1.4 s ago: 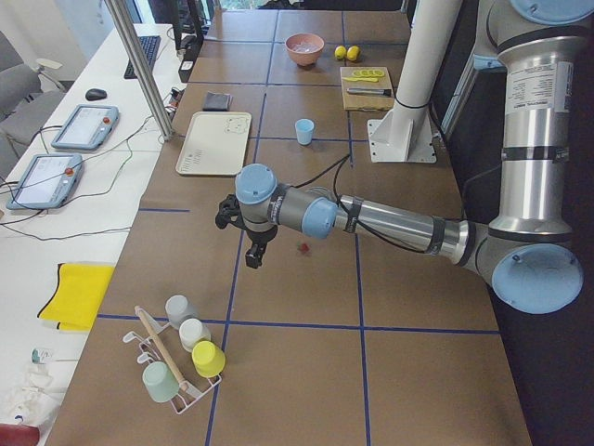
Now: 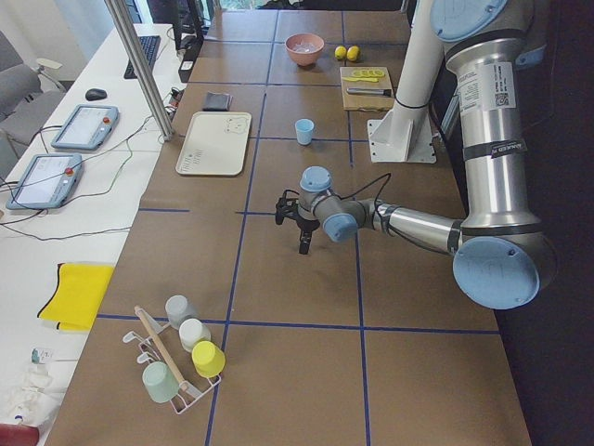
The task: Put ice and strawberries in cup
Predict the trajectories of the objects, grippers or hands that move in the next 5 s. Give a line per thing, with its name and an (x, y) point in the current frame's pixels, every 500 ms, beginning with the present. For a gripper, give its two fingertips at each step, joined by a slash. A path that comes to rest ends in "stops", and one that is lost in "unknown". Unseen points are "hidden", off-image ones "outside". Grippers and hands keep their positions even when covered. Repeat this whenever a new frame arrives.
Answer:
small red strawberry: hidden (303, 248) (303, 248) (303, 248) (303, 246) (304, 240) (305, 195) (307, 150) (307, 129) stops
robot's left gripper: (303, 253)/(306, 231) (306, 256)/(309, 234) (306, 260)/(309, 239) (303, 261)/(306, 242) (303, 250)/(305, 242) (304, 244)/(305, 236) (310, 206)/(311, 199) (307, 147)/(308, 141) (307, 122)/(307, 116) stops

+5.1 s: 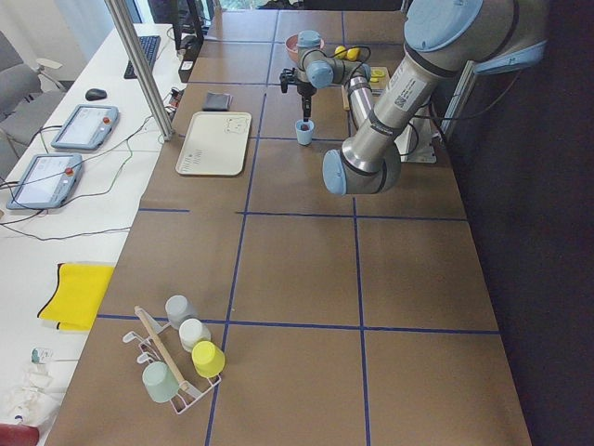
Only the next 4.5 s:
robot's left gripper: (306, 121)/(306, 115) (306, 123)/(305, 109) (295, 140)/(298, 125) (266, 180)/(276, 163) (253, 238)/(266, 215) (263, 298)/(274, 267) (265, 311)/(272, 277) stops

